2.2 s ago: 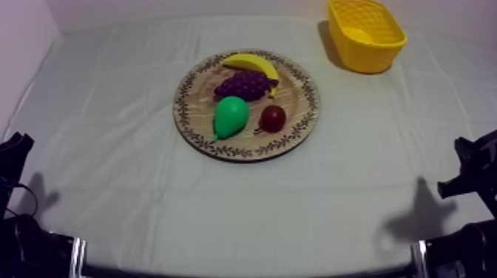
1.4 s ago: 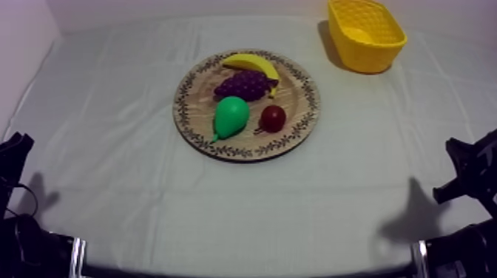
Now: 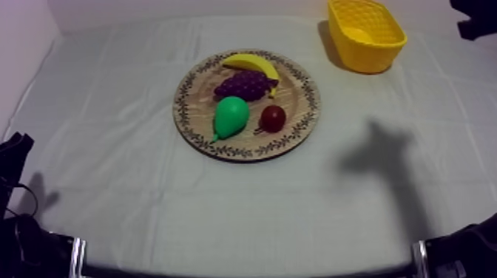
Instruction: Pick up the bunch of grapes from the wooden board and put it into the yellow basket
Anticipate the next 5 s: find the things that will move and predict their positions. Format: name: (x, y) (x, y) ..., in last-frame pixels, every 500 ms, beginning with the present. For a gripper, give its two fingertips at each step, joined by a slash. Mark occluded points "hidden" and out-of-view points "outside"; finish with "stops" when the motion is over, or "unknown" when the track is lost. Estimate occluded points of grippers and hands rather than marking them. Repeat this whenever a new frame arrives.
robot's right gripper: outside outside outside outside outside outside outside (262, 24)/outside (263, 44)/outside (251, 76)/(268, 33) (235, 99)/(250, 58)

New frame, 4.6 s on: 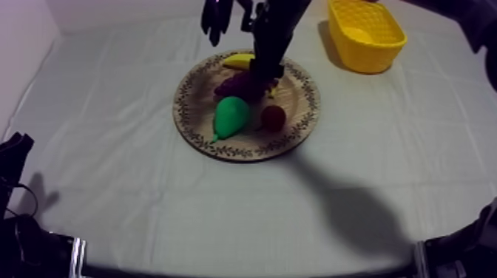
purple bunch of grapes: (245, 85) (245, 85) (245, 85) (243, 86) (242, 85) (253, 64) (301, 29) (349, 14) (367, 14) (385, 15) (377, 10)
green toy pear: (231, 117) (224, 116) (222, 115) (219, 115) (218, 116) (224, 117) (225, 117) (221, 116) (221, 116) (221, 116) (225, 117)
robot's right gripper: (248, 81)/(265, 38) (233, 103)/(248, 62) (232, 104)/(248, 67) (235, 106)/(250, 71) (232, 106)/(243, 78) (240, 78)/(254, 52) (279, 39)/(299, 14) (347, 12)/outside (379, 20)/(409, 15) (369, 14)/(398, 11) (352, 5)/(380, 1)

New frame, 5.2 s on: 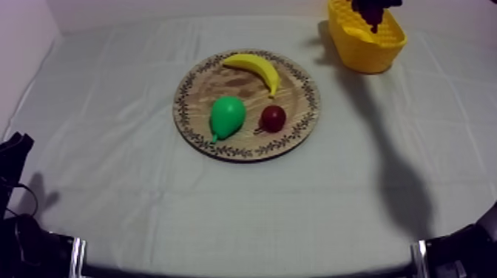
purple bunch of grapes: (370, 8) (365, 16) (364, 23) (362, 29) (360, 40) stops
robot's right gripper: (350, 7)/(376, 4) (345, 18)/(370, 15) (344, 27)/(368, 24) (342, 29)/(376, 24) (346, 28)/(382, 22) (376, 23)/(411, 20) (429, 34)/(456, 33) (450, 91)/(466, 88) (456, 145)/(456, 145) (457, 147)/(461, 147) (458, 143)/(459, 142)

